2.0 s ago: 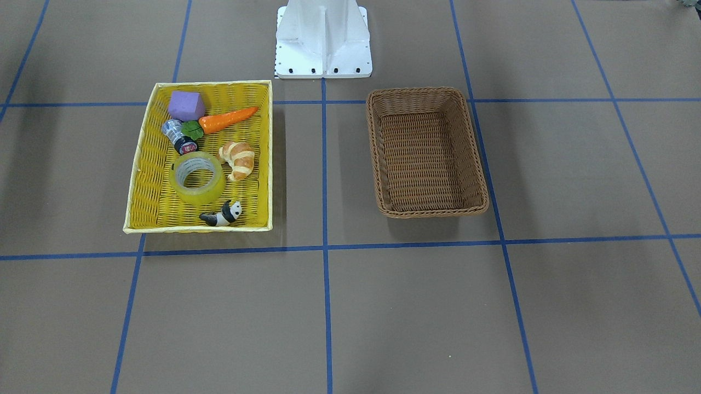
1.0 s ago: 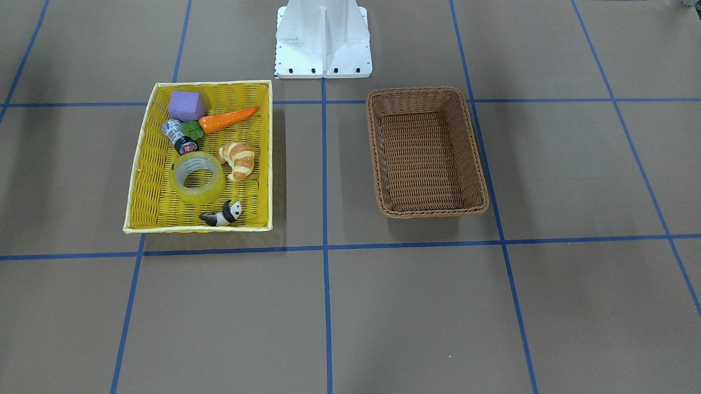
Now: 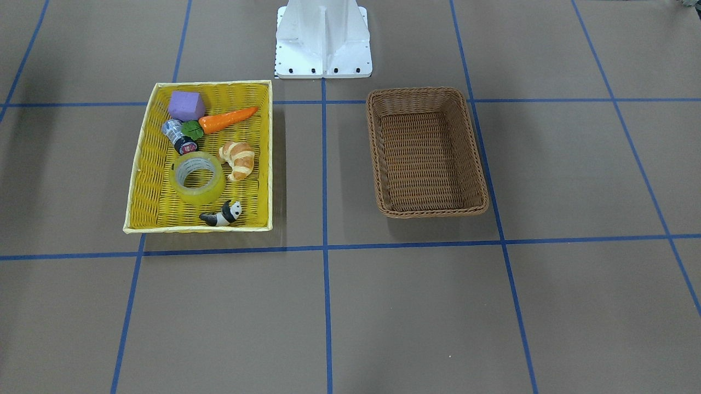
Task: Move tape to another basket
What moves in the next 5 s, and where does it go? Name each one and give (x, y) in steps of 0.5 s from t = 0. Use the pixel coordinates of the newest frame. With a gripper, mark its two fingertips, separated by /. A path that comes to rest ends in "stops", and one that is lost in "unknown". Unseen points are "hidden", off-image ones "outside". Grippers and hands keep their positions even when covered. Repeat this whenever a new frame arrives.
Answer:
yellow tape roll: (197, 177) (197, 177) (197, 177) (197, 177) (197, 177) (178, 183) (159, 188) (161, 192) (188, 194) (221, 194) (277, 184)
robot's left gripper: outside outside outside outside outside outside outside outside (693, 168)/(652, 145) (583, 169)/(549, 138) (474, 163)/(443, 127)
robot's right gripper: outside outside (122, 160)/(77, 181) (186, 164)/(148, 180) (188, 173)/(158, 188) (191, 183)/(172, 193) (157, 193)/(148, 198) (126, 204)/(115, 210) (156, 207)/(144, 212) (207, 204)/(195, 210) (276, 188)/(265, 194)

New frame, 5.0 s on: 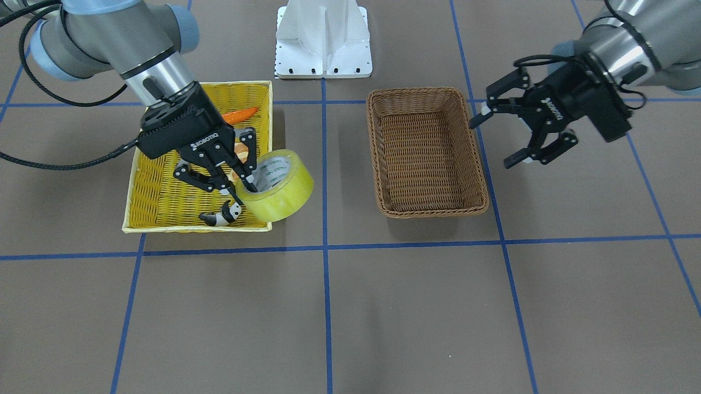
yellow tape roll: (275, 185) (311, 164) (347, 143) (354, 140) (360, 137) (362, 138) (373, 142) (391, 148) (405, 157) (413, 170) (418, 179)
robot's left gripper: (480, 163)/(449, 127) (415, 149)/(387, 111) (399, 150)/(372, 112) (394, 149)/(367, 112) (389, 149)/(365, 119) (384, 152)/(368, 134) (393, 156)/(377, 139) (422, 161)/(408, 150) (435, 178)/(424, 169) (438, 186)/(427, 178) (435, 185)/(424, 177)
robot's right gripper: (272, 190)/(261, 196) (315, 168)/(304, 174) (330, 155)/(320, 161) (337, 150)/(327, 157) (343, 147)/(333, 153) (342, 124)/(314, 146) (282, 152)/(237, 174) (143, 213)/(86, 229) (4, 213)/outside outside outside

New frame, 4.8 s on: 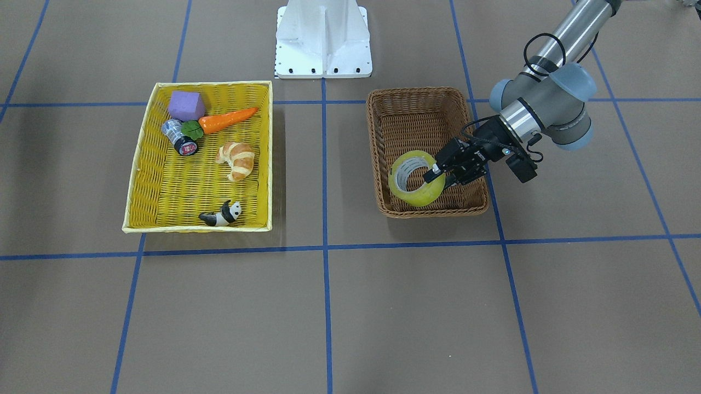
robot's left gripper: (435, 185)/(424, 178) (436, 187)/(424, 178) (453, 194)/(432, 175) (511, 212)/(486, 191) (633, 228)/(596, 212) outside/(699, 195) outside outside outside outside outside

